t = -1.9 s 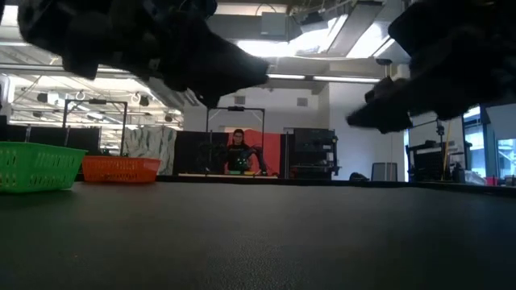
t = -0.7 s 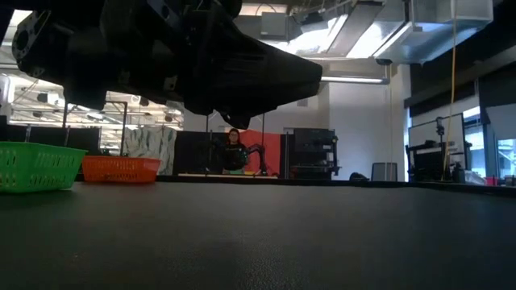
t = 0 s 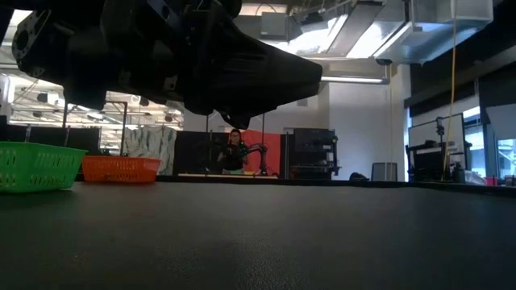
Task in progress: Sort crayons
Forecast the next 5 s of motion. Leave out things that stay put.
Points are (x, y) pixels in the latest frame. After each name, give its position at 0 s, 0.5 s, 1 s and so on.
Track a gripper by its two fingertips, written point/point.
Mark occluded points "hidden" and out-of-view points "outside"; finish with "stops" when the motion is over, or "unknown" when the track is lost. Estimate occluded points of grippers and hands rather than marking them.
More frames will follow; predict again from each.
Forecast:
yellow crayon: hidden hidden hidden (513, 130) (434, 128) (360, 89) (350, 86) (341, 85) (331, 84) (191, 93) (112, 101)
left gripper: (321, 70)/(317, 89) (322, 72)/(318, 90) (322, 72)/(318, 90) (325, 81)/(316, 100) (326, 80)/(316, 99) (334, 63)/(320, 83) (358, 31)/(338, 51) (350, 39)/(334, 52) (342, 47)/(329, 53) (211, 71)/(203, 75) (135, 90)/(131, 93)
right gripper: outside outside outside outside (422, 126)/(417, 119) (352, 83)/(348, 78) (340, 74)/(339, 68) (337, 67)/(344, 55) (335, 60)/(349, 42) (337, 67)/(354, 50) (338, 73)/(361, 54)

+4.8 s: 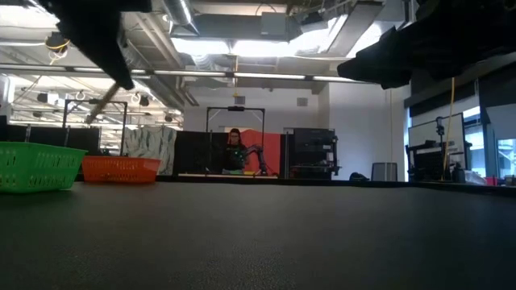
yellow crayon: (107, 98) (119, 105) (130, 119) (134, 141) hidden hidden hidden hidden hidden hidden hidden
left gripper: (132, 85)/(128, 88) (139, 97)/(135, 100) (145, 115)/(141, 117) (144, 141)/(140, 142) (137, 155)/(132, 155) (164, 126)/(160, 126) (199, 61)/(196, 66) (206, 68)/(203, 73) (213, 74)/(209, 79) (215, 77)/(211, 82) (216, 78)/(212, 84)
right gripper: (338, 71)/(356, 55) (339, 75)/(367, 53) (338, 80)/(373, 53) (335, 82)/(374, 53) (329, 84)/(373, 50) (327, 85)/(370, 52) (327, 85)/(370, 52) outside outside outside outside

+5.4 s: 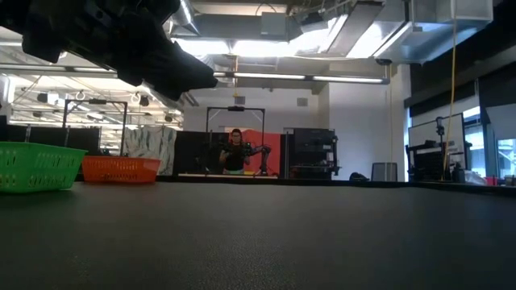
dark-tipped crayon in yellow wrapper: hidden hidden hidden hidden (431, 134) (333, 111) (293, 85) (286, 77) (283, 75) (271, 68) (187, 86)
left gripper: (217, 80)/(213, 85) (217, 80)/(213, 85) (217, 78)/(213, 84) (219, 75)/(216, 84) (220, 79)/(222, 94) (240, 82)/(241, 98) (266, 72)/(263, 87) (279, 62)/(273, 73) (287, 52)/(281, 60) (277, 46)/(272, 53) (199, 72)/(195, 76)
right gripper: outside outside outside outside (451, 148)/(445, 140) (344, 127)/(340, 122) (297, 101)/(295, 97) (287, 94)/(286, 89) (284, 92)/(283, 86) (282, 81)/(287, 72) (286, 92)/(294, 82)

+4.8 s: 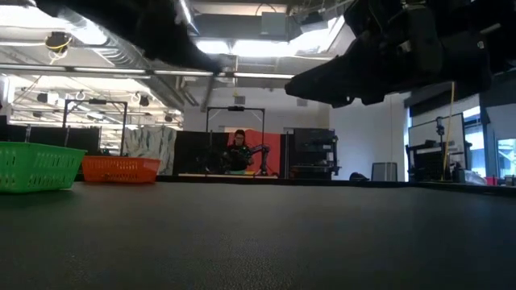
dark-tipped crayon in yellow wrapper: (211, 83) (151, 90) (88, 97) (69, 115) (105, 126) (126, 142) hidden hidden hidden hidden hidden
left gripper: (222, 67)/(218, 72) (164, 80)/(160, 83) (105, 90)/(101, 92) (86, 113)/(82, 114) (117, 128)/(114, 128) (137, 144)/(133, 145) (135, 149)/(131, 149) (166, 134)/(162, 134) (193, 120)/(198, 106) (223, 104)/(207, 58) (234, 98)/(211, 56)
right gripper: (285, 89)/(293, 78) (287, 97)/(295, 88) (289, 107)/(297, 98) (288, 124)/(291, 117) (288, 145)/(290, 140) (287, 152)/(290, 147) (287, 154)/(289, 149) (287, 151)/(289, 147) (339, 123)/(359, 80) outside outside

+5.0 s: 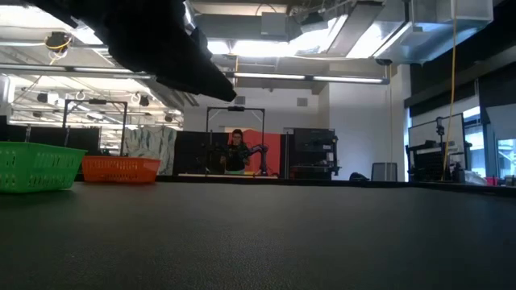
yellow crayon: hidden hidden hidden hidden hidden (477, 103) (376, 81) (312, 45) (300, 35) (296, 39) (222, 67)
left gripper: (234, 98)/(211, 56) (234, 99)/(211, 56) (235, 99)/(211, 56) (246, 87)/(229, 65) (258, 75)/(247, 74) (269, 74)/(263, 89) (280, 88)/(272, 102) (294, 58)/(284, 76) (317, 25)/(300, 46) (317, 38)/(303, 49) (234, 79)/(227, 82)
right gripper: outside outside outside outside outside (462, 100)/(457, 92) (356, 64)/(352, 57) (303, 21)/(300, 14) (295, 10)/(293, 4) (294, 10)/(297, 3) (319, 48)/(336, 33)

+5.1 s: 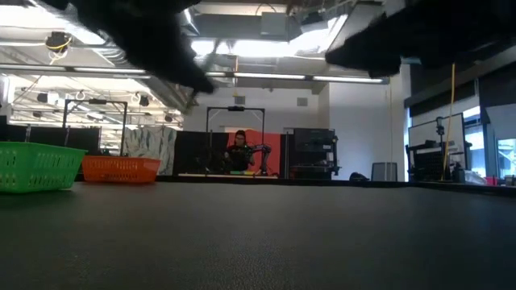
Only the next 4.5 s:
yellow crayon: (203, 74) (100, 64) hidden hidden hidden hidden hidden hidden hidden hidden
left gripper: (214, 89)/(207, 90) (104, 77)/(99, 78) (75, 102)/(69, 102) (47, 126)/(38, 126) (18, 151)/(8, 151) (113, 115)/(106, 118) (197, 89)/(192, 94) (216, 94)/(212, 100) (223, 95)/(219, 102) (227, 96)/(222, 104)
right gripper: (326, 58)/(345, 41) (318, 94)/(357, 58) (317, 94)/(357, 57) (317, 94)/(357, 57) (316, 93)/(357, 56) outside outside outside outside outside

